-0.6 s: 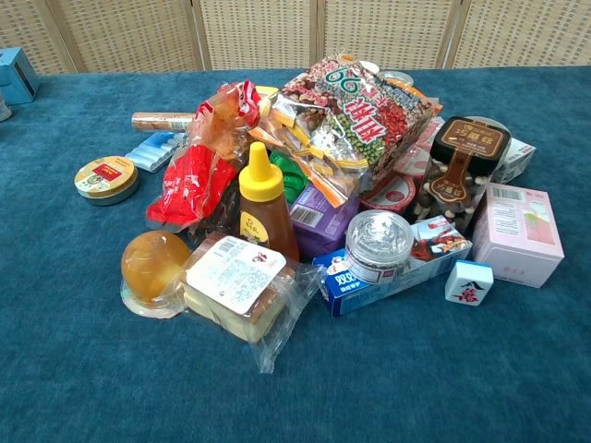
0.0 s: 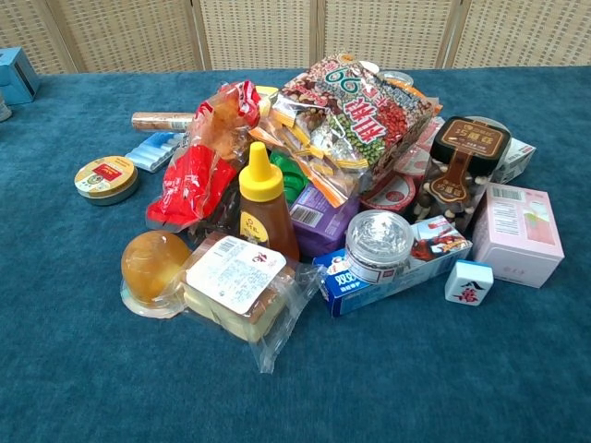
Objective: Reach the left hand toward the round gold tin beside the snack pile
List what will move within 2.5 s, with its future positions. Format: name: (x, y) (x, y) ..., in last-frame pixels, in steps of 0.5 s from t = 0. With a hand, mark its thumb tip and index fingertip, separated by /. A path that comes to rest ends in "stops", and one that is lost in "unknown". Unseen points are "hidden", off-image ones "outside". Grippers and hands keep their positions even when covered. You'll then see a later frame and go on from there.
round gold tin: (106, 180) (106, 180) (106, 180) (106, 180) (107, 182) (104, 168)
left robot hand: outside (20, 208)/(48, 127) (87, 206)/(115, 133) (102, 215)/(135, 148) (107, 214)/(135, 158) (107, 200)/(130, 148)

